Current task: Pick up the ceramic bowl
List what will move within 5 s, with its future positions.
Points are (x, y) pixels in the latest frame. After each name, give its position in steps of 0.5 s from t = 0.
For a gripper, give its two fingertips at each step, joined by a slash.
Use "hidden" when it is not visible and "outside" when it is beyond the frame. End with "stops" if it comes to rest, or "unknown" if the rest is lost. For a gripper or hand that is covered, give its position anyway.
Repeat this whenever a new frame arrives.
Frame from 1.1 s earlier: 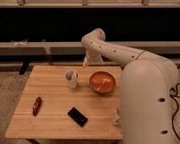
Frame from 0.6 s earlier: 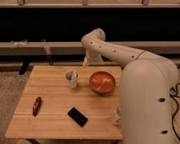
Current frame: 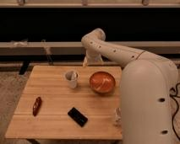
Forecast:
orange ceramic bowl: (102, 83) (102, 83) (102, 83) (102, 83) (102, 83) (102, 83) (102, 83) (102, 83) (102, 83) (102, 81) (101, 77)
robot's right gripper: (84, 68)/(101, 64) (84, 68)/(101, 64) (87, 70)/(103, 67) (87, 69)/(103, 67) (96, 71)/(112, 69) (102, 74)/(117, 74) (103, 79)/(118, 79) (105, 82)/(118, 82) (110, 83)/(113, 83) (110, 83)/(113, 83) (110, 77)/(112, 77)

